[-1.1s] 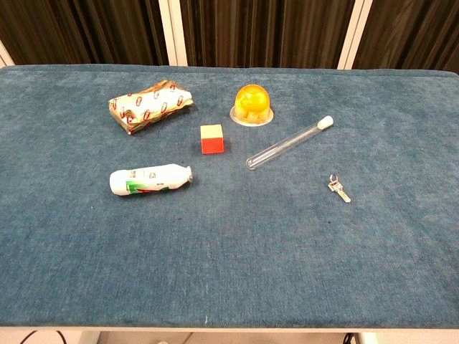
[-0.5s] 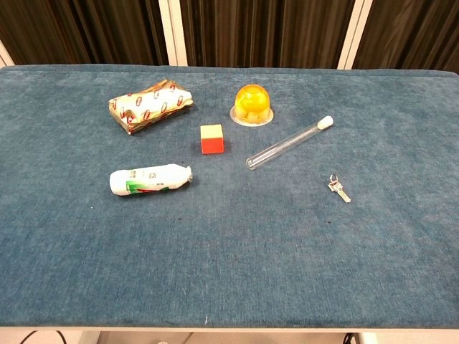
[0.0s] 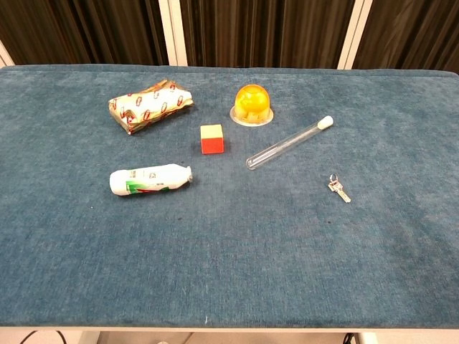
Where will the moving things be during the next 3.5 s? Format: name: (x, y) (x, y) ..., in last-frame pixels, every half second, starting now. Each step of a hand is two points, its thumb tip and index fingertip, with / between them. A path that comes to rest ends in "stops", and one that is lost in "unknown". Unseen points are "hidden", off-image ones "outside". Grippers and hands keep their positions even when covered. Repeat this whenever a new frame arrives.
small silver key on a ring: (339, 188) (339, 188) (339, 188) (339, 188) (338, 188) (335, 188) (323, 177) (308, 162)
silver and black robot hand: outside (410, 167)/(363, 116) (346, 174)/(323, 147) (340, 181)/(327, 165) (336, 181)/(330, 171) (333, 179)/(334, 174) (322, 167)/(324, 162) (310, 149)/(313, 145)

